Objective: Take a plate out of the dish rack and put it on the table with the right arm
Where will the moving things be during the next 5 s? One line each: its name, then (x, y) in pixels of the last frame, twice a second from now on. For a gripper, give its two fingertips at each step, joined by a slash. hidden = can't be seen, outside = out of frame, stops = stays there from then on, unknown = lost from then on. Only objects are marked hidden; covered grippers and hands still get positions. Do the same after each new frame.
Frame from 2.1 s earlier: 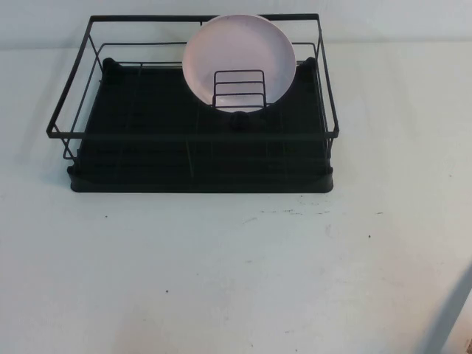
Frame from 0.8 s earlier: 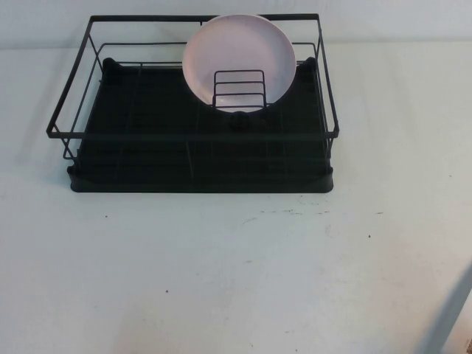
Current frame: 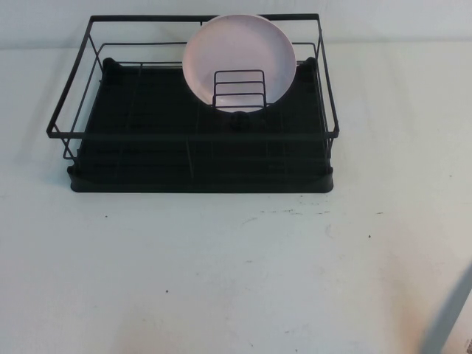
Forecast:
robot's right gripper: outside outside (467, 167)/(467, 167) (348, 54)/(348, 54) (301, 35)/(301, 35) (290, 37)/(295, 37) (280, 37)/(290, 38) (288, 30)/(297, 31) (286, 37)/(295, 36) (276, 55)/(285, 53) (292, 39)/(306, 34)

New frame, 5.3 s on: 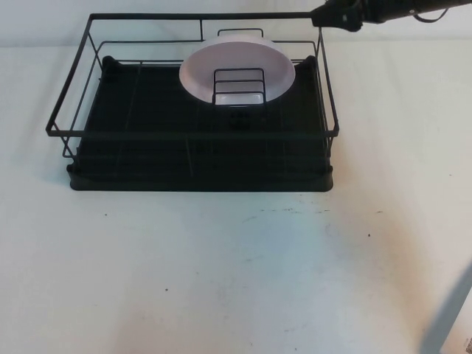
pink plate: (237, 70) (237, 70) (236, 70) (235, 68) (234, 63) (234, 62) (235, 61) (235, 54) (251, 0) hidden hidden
robot's right gripper: (311, 38)/(321, 30) (276, 67)/(285, 56) (272, 69)/(280, 56) (269, 77)/(279, 65) (268, 65)/(279, 55) (266, 65)/(277, 56) (266, 63)/(274, 57) (269, 60)/(273, 58) (296, 5)/(299, 4) outside outside

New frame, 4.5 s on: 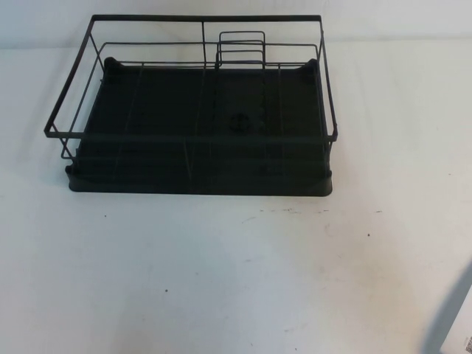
pink plate: hidden hidden (375, 7) (361, 200) (317, 205) (291, 215) (277, 229) (263, 243) (261, 243) stops
robot's right gripper: outside outside outside (468, 244)/outside (400, 247)/(404, 249) (334, 268)/(339, 270) (323, 279)/(327, 280) (315, 291)/(319, 293) (311, 288)/(317, 291) (303, 284)/(328, 296) (345, 308)/(348, 308)

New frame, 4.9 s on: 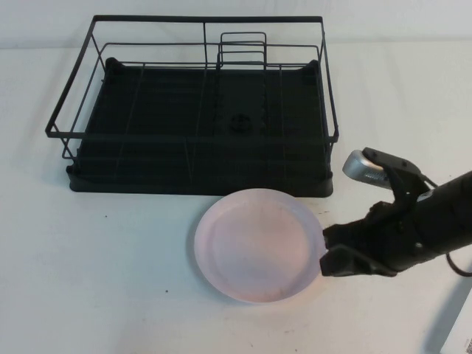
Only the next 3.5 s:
robot's right gripper: (330, 302)/(338, 303) (415, 285)/(415, 285) (456, 282)/(456, 282) outside outside outside stops

